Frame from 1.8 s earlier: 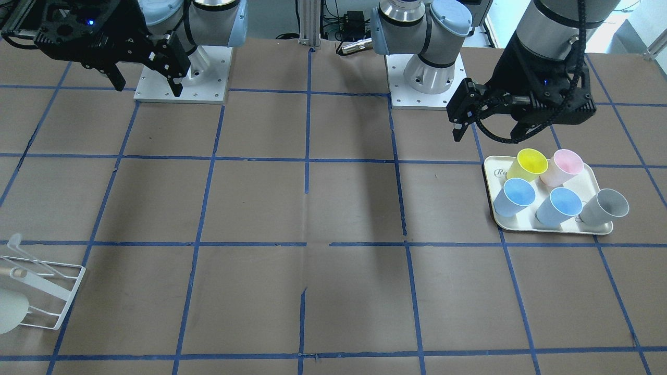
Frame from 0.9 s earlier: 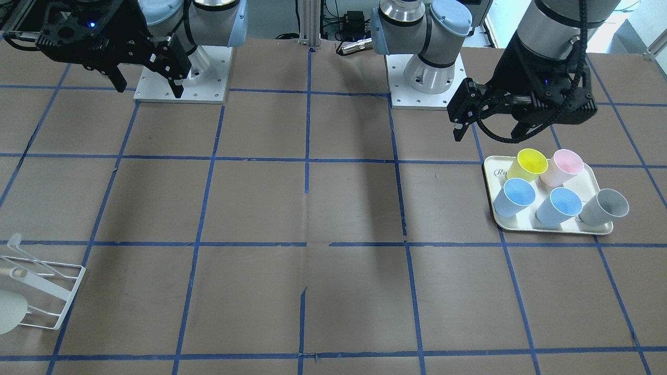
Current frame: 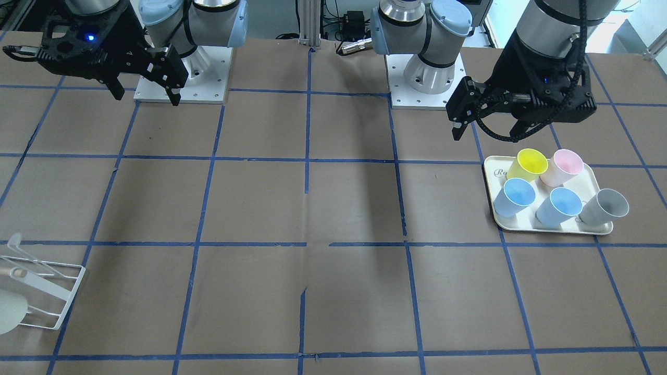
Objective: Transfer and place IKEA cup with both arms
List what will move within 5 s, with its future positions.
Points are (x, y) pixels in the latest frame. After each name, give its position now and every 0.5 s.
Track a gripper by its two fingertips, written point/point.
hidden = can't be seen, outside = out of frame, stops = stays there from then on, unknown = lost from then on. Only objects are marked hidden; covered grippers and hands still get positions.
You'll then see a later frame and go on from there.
robot's right gripper: (175, 105)/(124, 99) (142, 133)/(91, 126) (86, 174)/(32, 168) (29, 228)/outside (0, 264)/outside outside outside (4, 293)/outside (4, 294)/outside (6, 296)/outside (8, 298)/outside

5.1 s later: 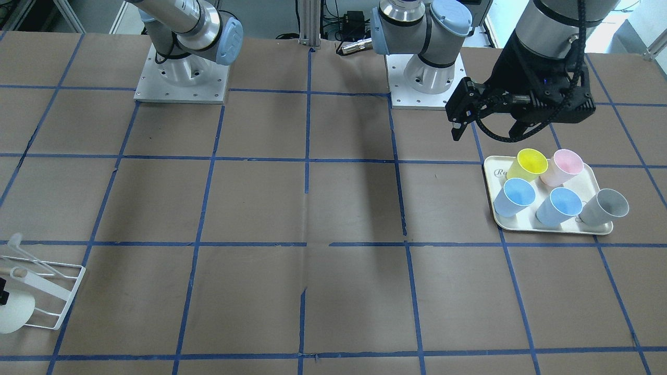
white plastic cup: (11, 310) (4, 313) hidden hidden hidden (88, 248) (220, 219) (303, 193) (332, 169) (356, 147) (357, 134)
robot's left gripper: (509, 138)/(457, 137) (510, 138)/(457, 137) (510, 138)/(457, 137) (510, 138)/(457, 137) (510, 138)/(457, 136) (512, 137)/(460, 136) (514, 133)/(468, 128) (501, 123)/(470, 105) (469, 103)/(451, 55) (437, 104)/(429, 38) (405, 96)/(398, 25)
robot's right gripper: (8, 299)/outside (0, 301)/outside outside outside outside (93, 231)/(50, 246) (227, 203)/(195, 220) (310, 175)/(286, 190) (334, 156)/(319, 167) (338, 128)/(331, 138) (338, 122)/(331, 128)

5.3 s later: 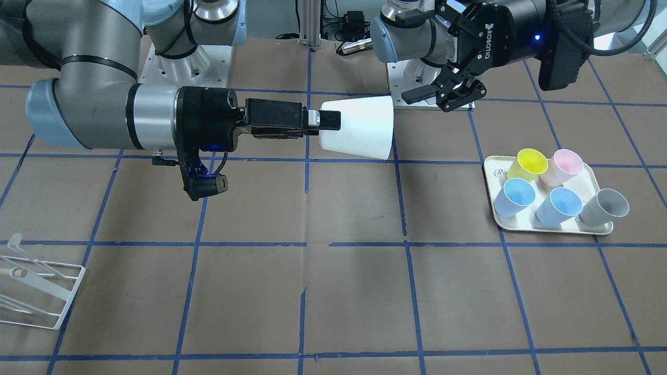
white plastic cup: (357, 127) (363, 121) (368, 115) (373, 109) (374, 108) (373, 106) (372, 103) (370, 100) (377, 111) (385, 123) (413, 143)
robot's left gripper: (402, 95)/(397, 24) (392, 103)/(390, 35) (378, 102)/(378, 37) (368, 93)/(368, 36) (369, 92)/(367, 43) (365, 88)/(364, 56) (364, 82)/(363, 69) (363, 79)/(362, 71) (363, 77)/(362, 74) (371, 105)/(370, 102) (414, 145)/(413, 143)
robot's right gripper: (338, 120)/(332, 126) (350, 106)/(342, 113) (354, 104)/(346, 110) (354, 104)/(346, 109) (354, 104)/(346, 110) (354, 104)/(346, 109) (354, 104)/(346, 108) (352, 105)/(343, 110) (341, 107)/(332, 108) (299, 132)/(294, 127) (230, 159)/(215, 147)

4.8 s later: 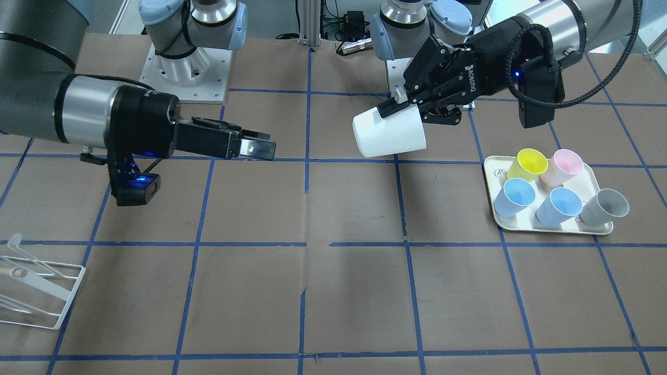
white plastic cup: (390, 131) (457, 166) (530, 158) (604, 143) (632, 140) (627, 148) (618, 160) (612, 164) (606, 168) (599, 168) (592, 168)
robot's left gripper: (392, 128)/(391, 126) (472, 167)/(471, 167) (555, 162)/(553, 162) (611, 137)/(610, 137) (617, 139)/(615, 139) (609, 149)/(607, 149) (601, 157)/(600, 156) (596, 161)/(594, 160) (591, 162)/(589, 161) (587, 163)/(584, 162) (599, 167)/(577, 155)
robot's right gripper: (252, 159)/(243, 148) (191, 144)/(162, 129) (166, 118)/(123, 99) (171, 119)/(126, 102) (186, 116)/(141, 105) stops

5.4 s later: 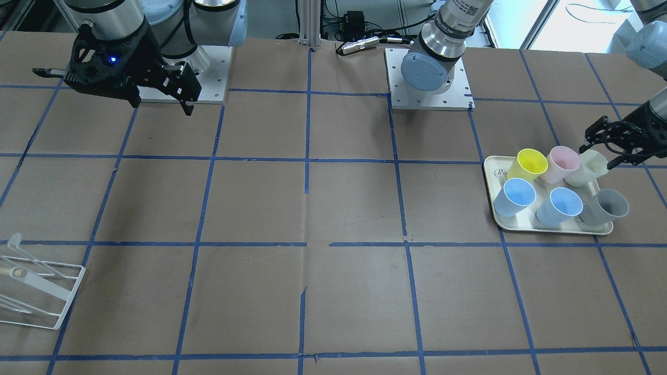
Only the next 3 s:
robot's left gripper: (606, 166)/(580, 152) (633, 159)/(599, 144) (634, 152)/(595, 139) (566, 152)/(521, 145) (519, 137)/(470, 136) (499, 124)/(447, 123) (511, 120)/(460, 119)

